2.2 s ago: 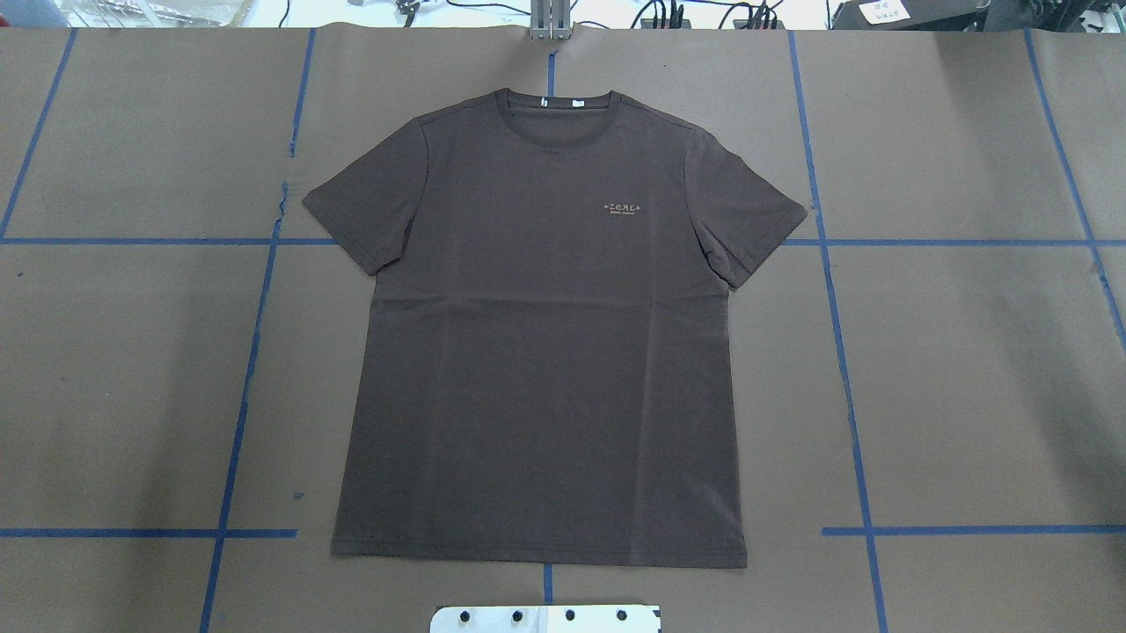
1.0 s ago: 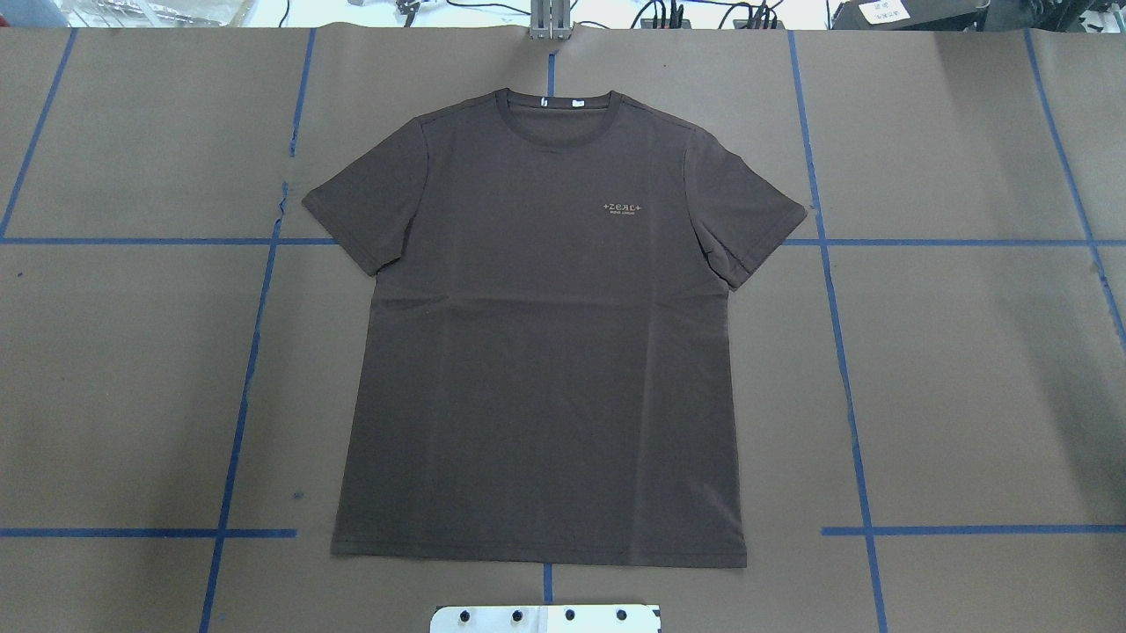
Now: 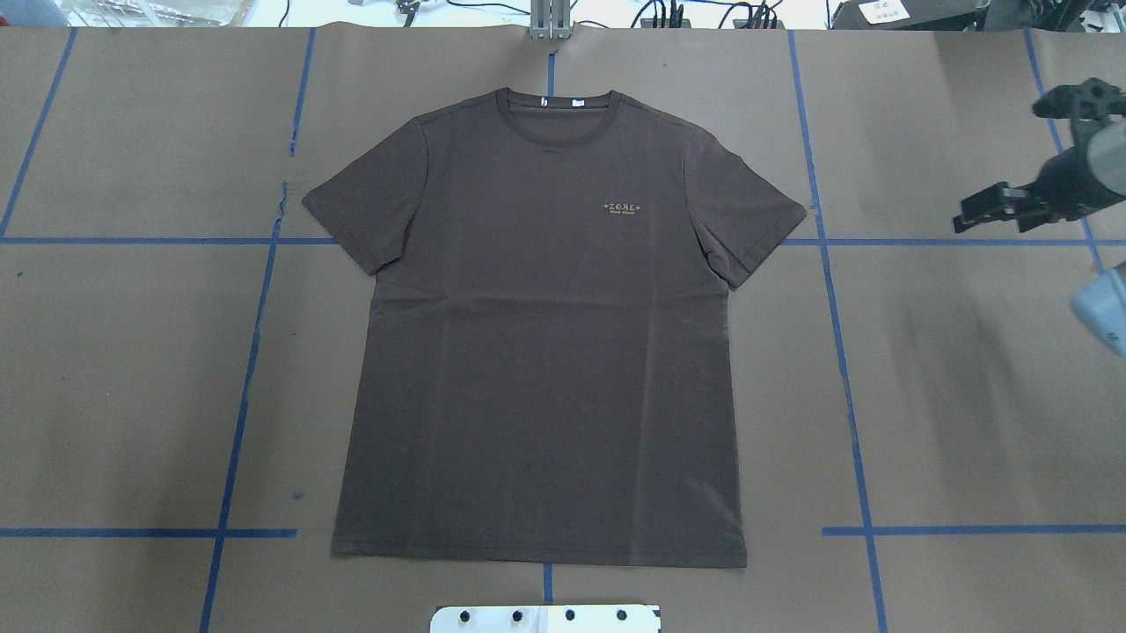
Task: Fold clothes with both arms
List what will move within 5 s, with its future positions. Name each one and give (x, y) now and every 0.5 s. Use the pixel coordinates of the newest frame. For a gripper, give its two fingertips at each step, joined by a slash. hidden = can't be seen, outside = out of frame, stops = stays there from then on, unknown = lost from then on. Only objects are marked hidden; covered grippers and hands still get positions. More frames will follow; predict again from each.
robot's left gripper: outside outside outside outside outside outside outside outside outside outside (149, 173)/(209, 166)
robot's right gripper: (954, 227)/(1014, 226) (780, 189)/(833, 195) (763, 180)/(806, 189) (779, 195)/(821, 203) (784, 204)/(815, 210) (796, 210)/(797, 210) (742, 193)/(743, 193) (679, 168)/(680, 168) (652, 162)/(662, 166) (632, 141)/(681, 163) (719, 147)/(777, 176)

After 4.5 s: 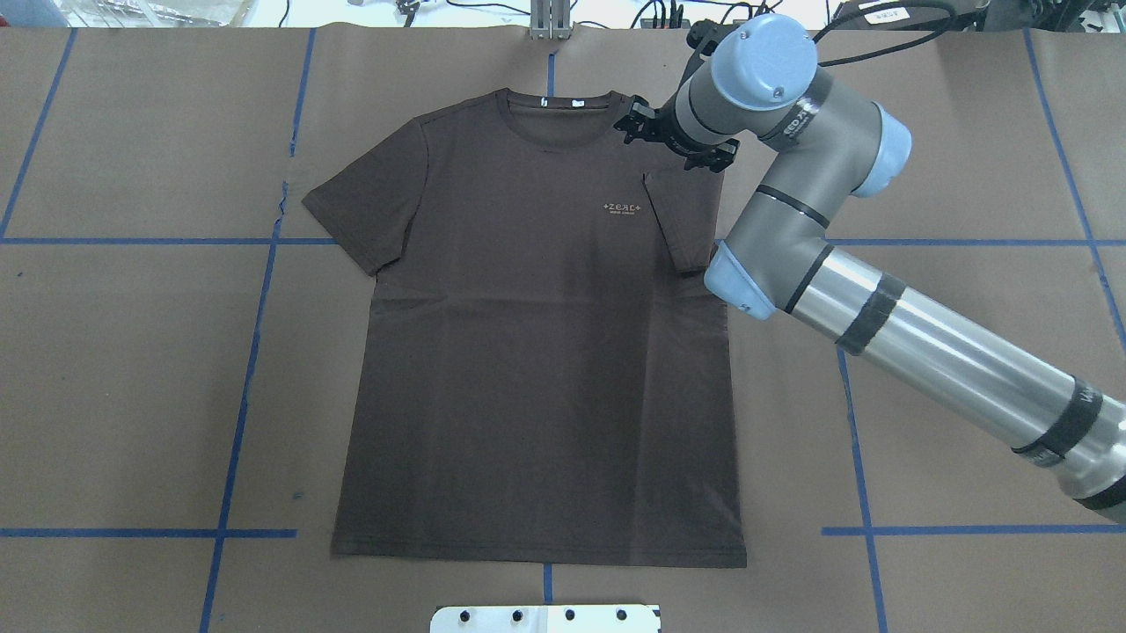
robot's left gripper: outside (161, 174)/(221, 167) (257, 182)/(311, 174) (301, 189)/(347, 182) (295, 194)/(337, 188) (297, 197)/(333, 192) (299, 199)/(329, 195) (316, 196)/(318, 196) (359, 179)/(361, 179) (425, 185)/(427, 185) (442, 184)/(443, 183)
robot's right gripper: (636, 141)/(687, 163) (725, 148)/(783, 177) (766, 167)/(824, 195) stops

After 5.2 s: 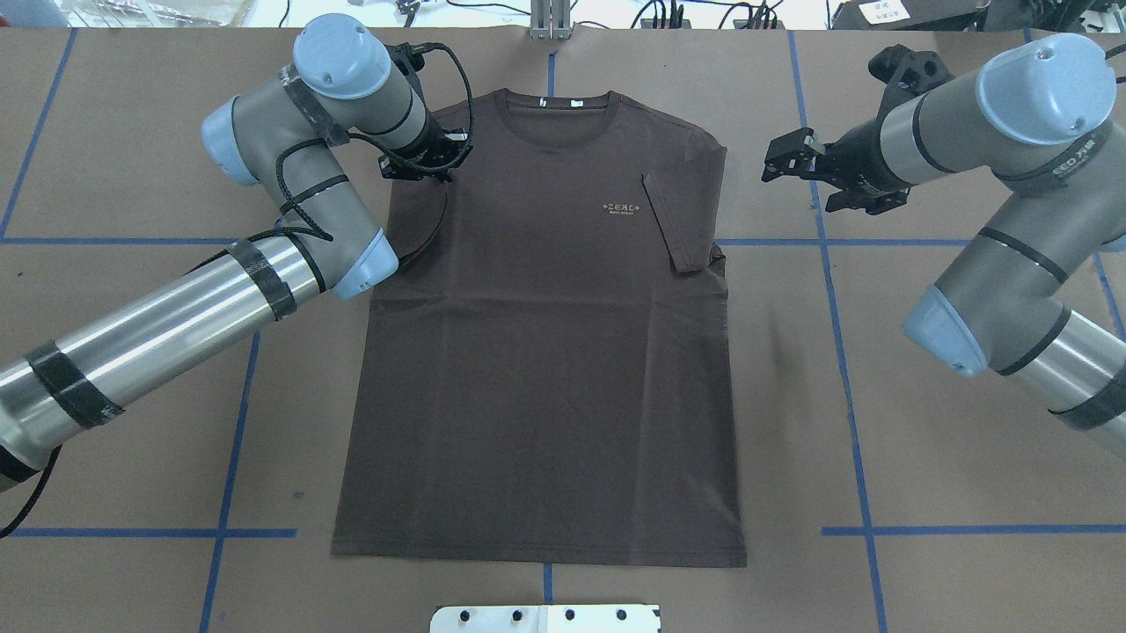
robot's left gripper: (446, 179)/(447, 179) (437, 189)/(468, 178) (405, 232)/(446, 219) (395, 255)/(436, 242) (386, 259)/(428, 245) (385, 259)/(428, 244) (385, 257)/(429, 243) (384, 257)/(428, 243) (379, 260)/(422, 246) (378, 259)/(421, 244) (369, 296)/(412, 276)
robot's right gripper: (767, 176)/(826, 204) (742, 195)/(800, 226) (707, 330)/(770, 364) (677, 466)/(736, 501) (693, 518)/(741, 552) (708, 524)/(752, 557) (724, 532)/(761, 560) (726, 540)/(759, 566) (723, 547)/(755, 571) (732, 559)/(733, 560) (728, 555)/(729, 555)

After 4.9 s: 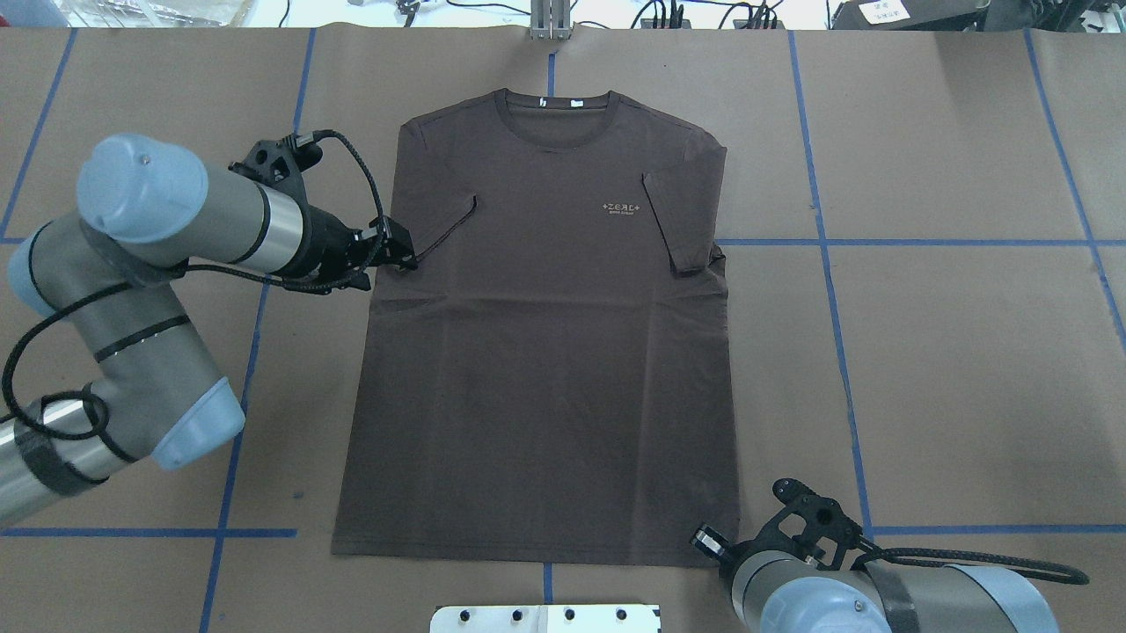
dark brown t-shirt: (547, 336) (547, 336) (547, 336) (547, 336) (547, 336) (547, 336) (547, 336) (547, 339) (547, 341) (542, 362) (541, 342)
robot's left gripper: (370, 285)/(413, 266) (342, 416)/(386, 394) (322, 510)/(367, 486) (317, 545)/(363, 521) (320, 549)/(361, 527) (323, 550)/(359, 532) (326, 555)/(361, 538) (330, 555)/(360, 541) (352, 548)/(353, 547) (344, 600)/(345, 599) (367, 553)/(368, 553)
robot's right gripper: (728, 555)/(729, 556) (728, 547)/(729, 548) (729, 545)/(730, 546) (732, 544)/(733, 545) (734, 542)/(735, 543) (733, 541)/(734, 542) (733, 540)/(734, 541) (732, 540)/(733, 541) (731, 539)/(732, 540) (740, 562)/(742, 563) (744, 484)/(746, 485)

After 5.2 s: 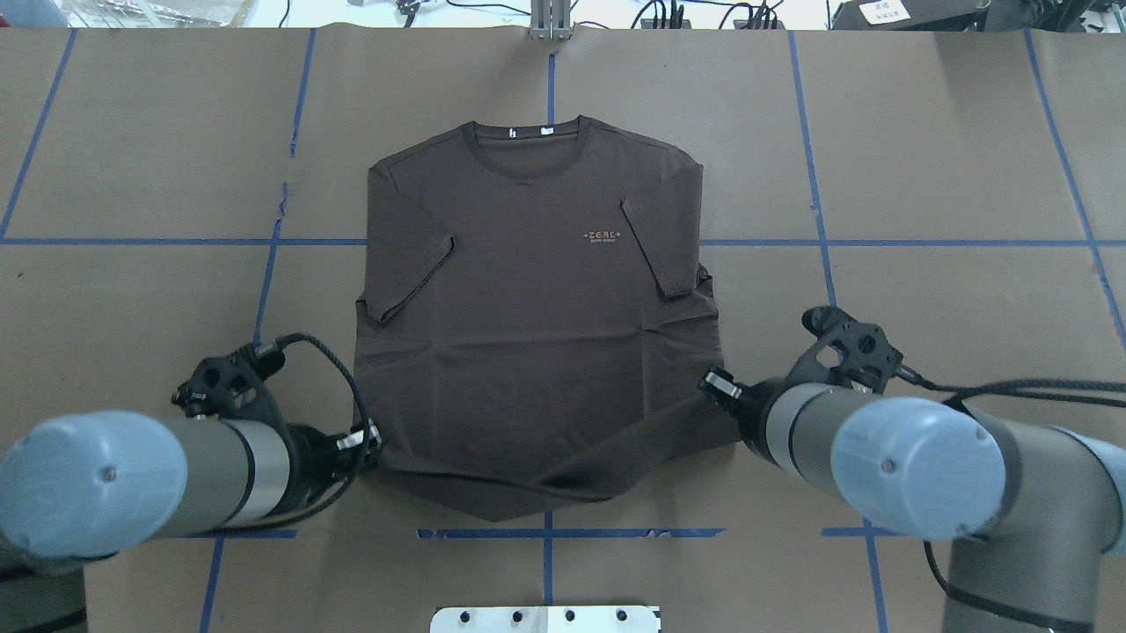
dark brown t-shirt: (542, 320) (537, 272) (536, 251) (536, 235) (539, 226) stops
robot's left gripper: (372, 466)/(373, 466) (353, 278)/(354, 278) (350, 193)/(351, 192) (361, 163)/(362, 163) (365, 150)/(366, 150) (365, 145)/(365, 145) (358, 152)/(366, 149) (357, 148)/(377, 137) (352, 159)/(373, 147) (358, 166)/(379, 154) (358, 169)/(379, 157)
robot's right gripper: (728, 410)/(729, 411) (717, 261)/(719, 261) (693, 172)/(694, 173) (694, 139)/(695, 140) (698, 127)/(699, 128) (706, 119)/(707, 119) (703, 121)/(704, 121) (677, 114)/(692, 124) (690, 208)/(727, 236) (705, 267)/(744, 296) (708, 288)/(732, 305)

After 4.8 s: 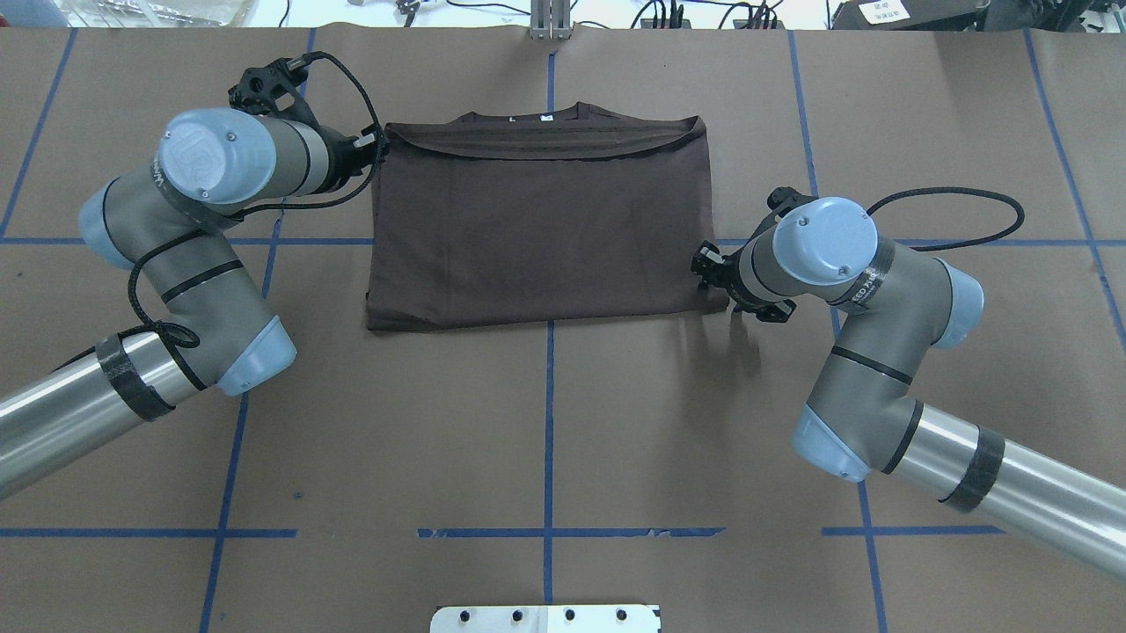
dark brown t-shirt: (545, 220) (551, 227) (580, 271) (622, 350) (651, 414) (651, 415) (651, 415) (651, 415) (651, 415) (651, 415) (616, 397)
robot's left gripper: (358, 168)/(379, 157) (357, 170)/(378, 159) (363, 168)/(382, 157) (391, 181)/(411, 170) (396, 207)/(415, 195) (424, 319)/(446, 304) (414, 390)/(453, 366) (417, 414)/(453, 394) (429, 411)/(457, 396) (437, 400)/(443, 397) (416, 355)/(417, 355)
robot's right gripper: (705, 282)/(740, 306) (714, 297)/(715, 298) (713, 322)/(714, 323) (770, 525)/(772, 526) (758, 583)/(794, 597) (712, 429)/(783, 466) (694, 358)/(760, 399) (679, 351)/(744, 391) stops

